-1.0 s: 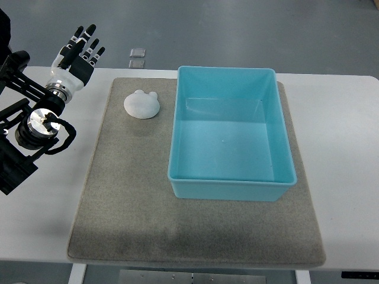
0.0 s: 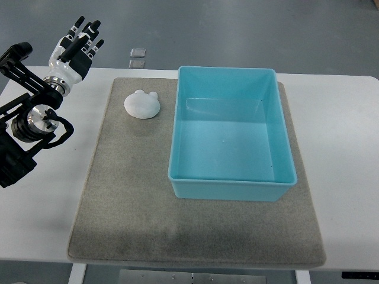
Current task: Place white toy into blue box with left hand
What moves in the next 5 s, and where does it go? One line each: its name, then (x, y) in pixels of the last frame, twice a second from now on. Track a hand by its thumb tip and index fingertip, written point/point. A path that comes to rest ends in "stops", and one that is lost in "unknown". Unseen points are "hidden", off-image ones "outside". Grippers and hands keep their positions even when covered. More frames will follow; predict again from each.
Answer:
white plush toy: (142, 105) (142, 105) (142, 105) (142, 105) (142, 105) (142, 105) (139, 90) (136, 76) (170, 52) (221, 98) (236, 123)
black and white robot hand: (98, 22)/(82, 17) (114, 28)/(97, 14) (140, 55)/(126, 17) (138, 75)/(133, 38) (135, 95)/(140, 60) (133, 115)/(147, 82) (134, 99)/(144, 71) (136, 82)/(141, 61) (172, 59)/(176, 38) (220, 105)/(230, 84) (228, 136)/(250, 102)

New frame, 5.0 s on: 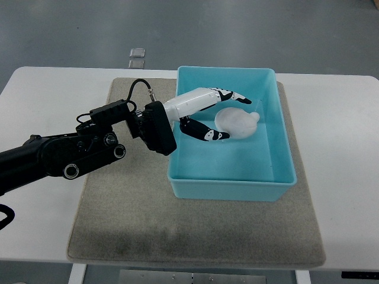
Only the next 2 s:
white plush toy: (236, 123) (226, 133) (216, 143) stops
black and white robot hand: (229, 136)/(250, 102) (196, 82)/(193, 56) (163, 28)/(137, 9) (114, 10)/(89, 4) (82, 4)/(62, 7)

